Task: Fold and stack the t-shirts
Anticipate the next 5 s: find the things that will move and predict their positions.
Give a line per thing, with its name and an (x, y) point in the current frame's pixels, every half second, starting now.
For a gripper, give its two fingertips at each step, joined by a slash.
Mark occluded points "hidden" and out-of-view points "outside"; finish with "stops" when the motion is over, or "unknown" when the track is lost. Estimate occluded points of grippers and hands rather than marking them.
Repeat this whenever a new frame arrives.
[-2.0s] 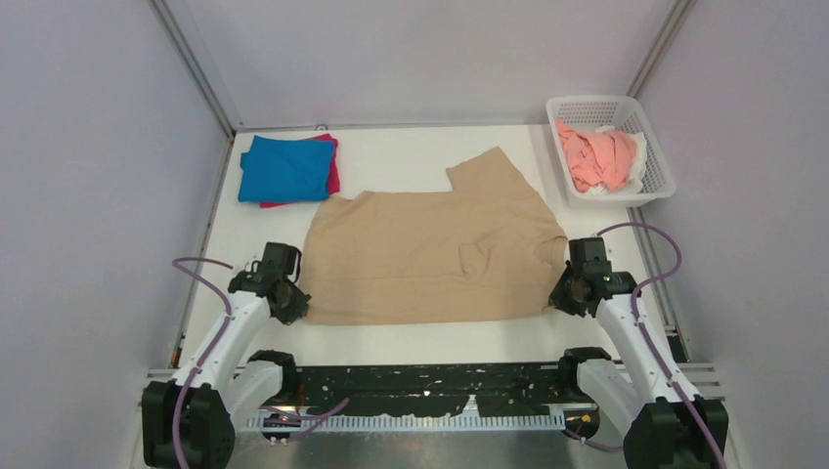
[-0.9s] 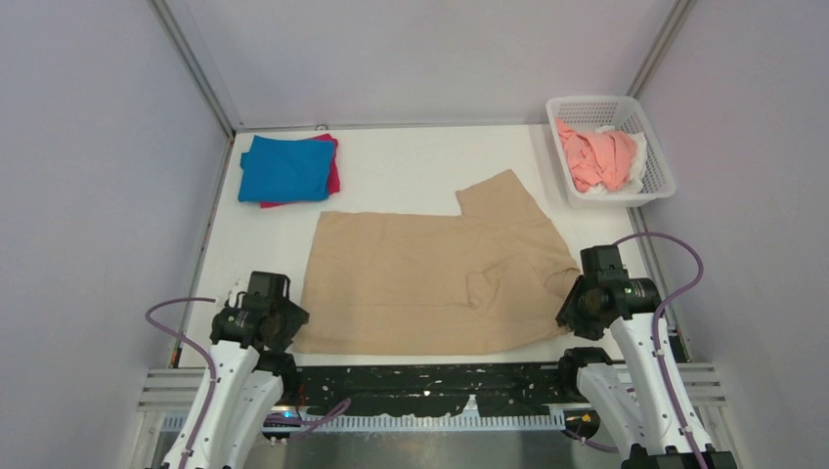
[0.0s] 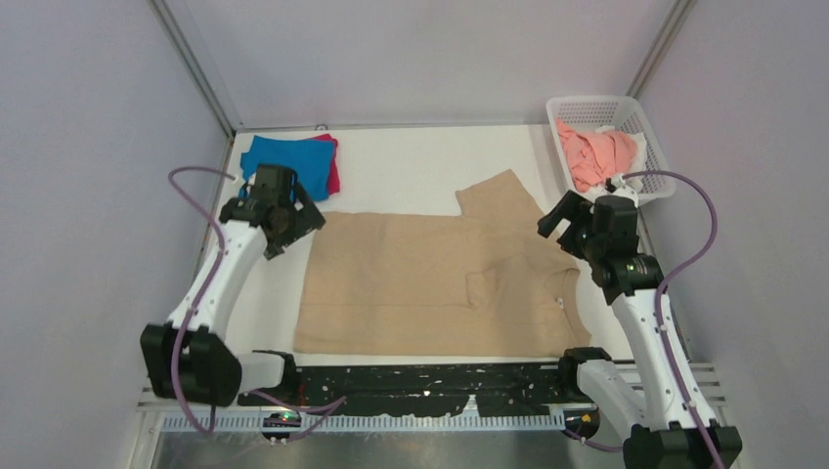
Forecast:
robot's left gripper: (284, 249)/(318, 227) (305, 204)/(339, 194) (314, 217)/(345, 202) (324, 218)/(350, 197) (328, 220)/(346, 202) (331, 216)/(346, 203) (312, 201)/(341, 188) (316, 202)/(346, 188) stops
robot's right gripper: (541, 222)/(573, 240) (514, 182)/(550, 188) (514, 186)/(550, 192) (513, 189)/(548, 196) (514, 191)/(550, 198) (515, 194)/(551, 201) (519, 195)/(555, 201) (496, 207)/(530, 212) (490, 223)/(522, 231) (508, 217)/(540, 228) (516, 215)/(548, 223)

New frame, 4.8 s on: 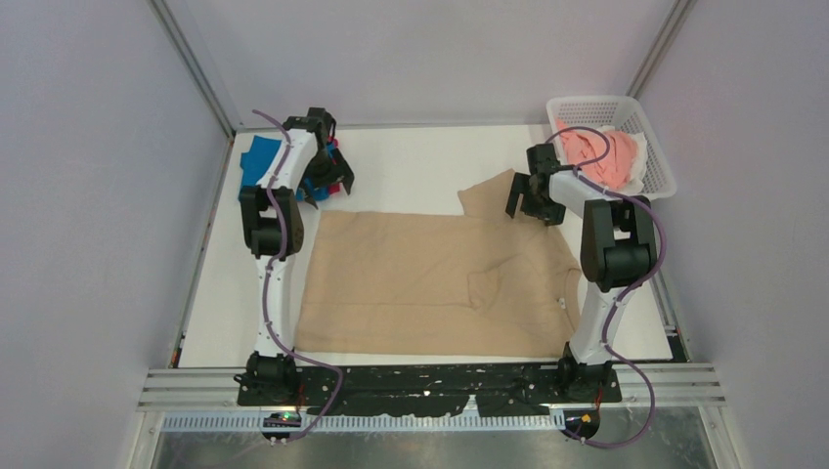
robot's left gripper: (319, 206)/(348, 192) (321, 210)/(350, 196) (324, 212)/(352, 198) (324, 215)/(352, 201) (325, 216)/(352, 202) (326, 217)/(352, 204) (336, 215)/(349, 208) (340, 206)/(341, 206) (339, 210)/(339, 210) (336, 224)/(337, 224) (334, 242)/(334, 242)
robot's right gripper: (516, 216)/(548, 223) (519, 212)/(552, 217) (507, 153)/(538, 158) (492, 164)/(522, 170) (497, 174)/(513, 177) (515, 174)/(517, 174) (520, 167)/(522, 167) (518, 169)/(519, 169) (517, 165)/(519, 165) (514, 189)/(516, 189) (528, 205)/(529, 205)

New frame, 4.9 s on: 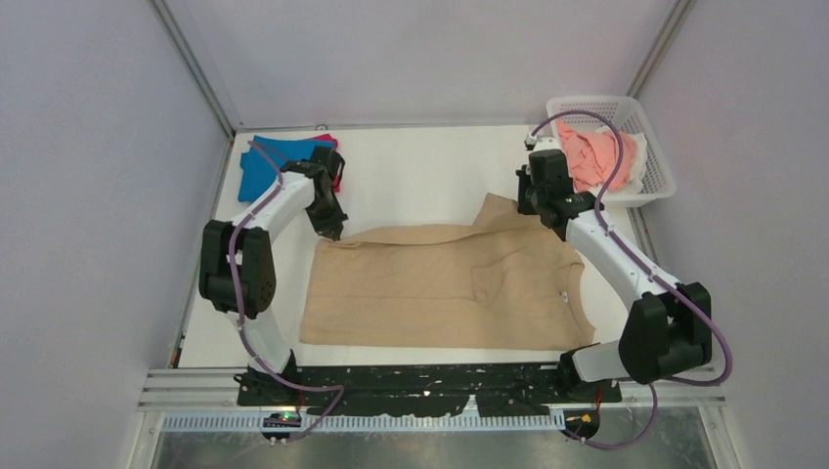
tan t-shirt: (449, 280) (449, 286) (448, 292) (447, 296) (447, 297) (447, 297) (447, 297) (447, 297) (446, 290) (434, 277) (425, 256)
robot's left gripper: (335, 237)/(336, 237) (329, 245)/(330, 244) (329, 261)/(330, 261) (327, 266)/(327, 266) (316, 287)/(335, 281) (300, 275)/(338, 262) (329, 271)/(364, 260) (332, 272)/(367, 260) (356, 277)/(390, 267) (357, 279)/(389, 267) (372, 292)/(405, 275)
robot's right gripper: (523, 199)/(525, 199) (535, 211)/(537, 211) (537, 232)/(539, 232) (543, 251)/(545, 251) (534, 281)/(540, 282) (507, 299)/(541, 309) (473, 282)/(505, 291) (454, 294)/(489, 293) (506, 303)/(536, 325) (492, 253)/(523, 268) (461, 188)/(490, 197)

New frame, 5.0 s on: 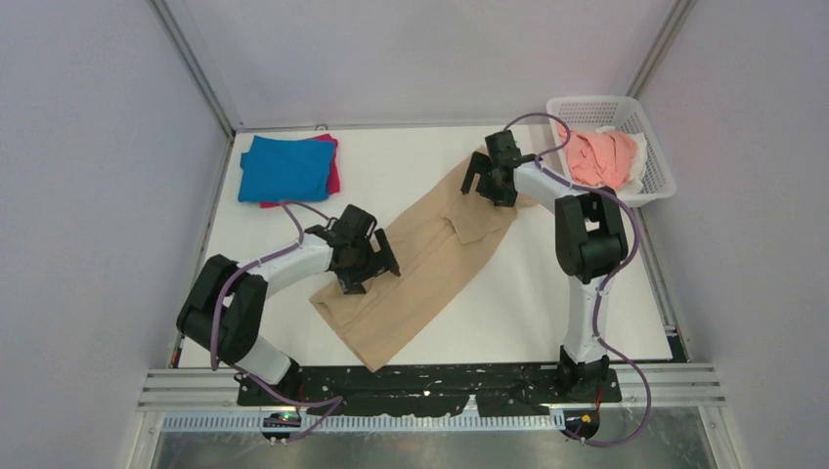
tan t-shirt: (425, 257) (432, 253) (439, 250) (442, 249) (442, 249) (442, 249) (442, 249) (440, 252) (438, 249) (441, 229) (442, 219)
robot's left gripper: (367, 290)/(399, 274) (410, 303)/(441, 284) (405, 301)/(441, 292) (344, 321)/(381, 317) (361, 338)/(381, 338) (384, 343)/(385, 343) (379, 345)/(380, 345) (377, 346)/(378, 346) (367, 349)/(368, 349) (383, 278)/(384, 278) (399, 225)/(400, 224)
robot's right gripper: (464, 193)/(494, 203) (449, 159)/(476, 169) (449, 141)/(477, 149) (479, 205)/(515, 212) (477, 273)/(512, 275) (474, 303)/(510, 299) (455, 370)/(480, 355) (468, 376)/(473, 373) (465, 378)/(466, 378) (474, 301)/(476, 301) (487, 245)/(488, 245)

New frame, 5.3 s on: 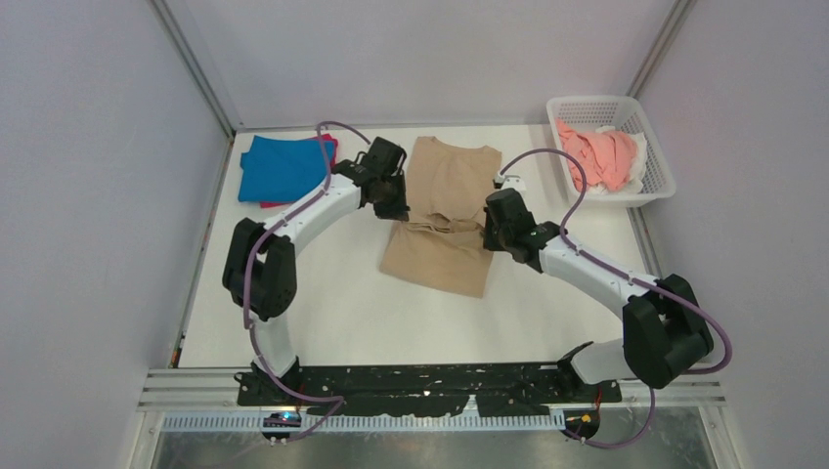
tan t-shirt: (443, 216) (443, 214) (443, 214) (443, 214) (445, 214) (446, 214) (442, 231) (439, 258) (435, 266) (433, 255) (434, 250)
robot's left gripper: (405, 217)/(406, 217) (404, 215)/(408, 215) (375, 214)/(410, 210) (369, 265)/(397, 260) (390, 266)/(393, 265) (392, 267)/(393, 267) (390, 271)/(391, 271) (378, 297)/(379, 297) (366, 293)/(367, 293) (369, 248)/(370, 248) (386, 212)/(387, 212)
robot's right gripper: (488, 236)/(490, 236) (484, 229)/(485, 229) (478, 217)/(512, 224) (474, 271)/(505, 280) (474, 275)/(504, 286) (468, 278)/(483, 285) (477, 290)/(478, 290) (484, 315)/(485, 315) (481, 326)/(481, 325) (478, 284)/(479, 284) (484, 257)/(484, 257)

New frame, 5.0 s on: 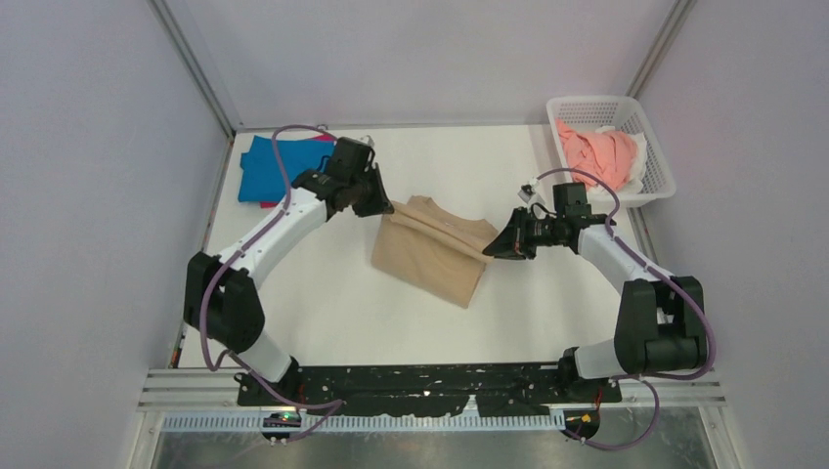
tan t-shirt: (434, 250) (433, 241) (434, 241) (434, 241) (435, 241) (442, 252) (446, 257) (446, 257) (451, 257) (443, 253) (383, 208)
robot's left gripper: (389, 209)/(390, 208) (403, 192)/(406, 192) (389, 181)/(422, 173) (412, 199)/(441, 193) (424, 191)/(452, 183) (404, 225)/(434, 214) (387, 207)/(420, 198) (378, 245)/(410, 235) (399, 256)/(417, 250) (417, 251)/(419, 250) (362, 180)/(363, 181)
robot's right gripper: (485, 253)/(485, 253) (483, 241)/(486, 244) (500, 207)/(520, 223) (457, 230)/(480, 236) (464, 220)/(487, 231) (462, 211)/(483, 225) (484, 187)/(512, 197) (533, 217)/(560, 235) (540, 221)/(569, 239) (543, 222)/(574, 239) (551, 226)/(583, 244)

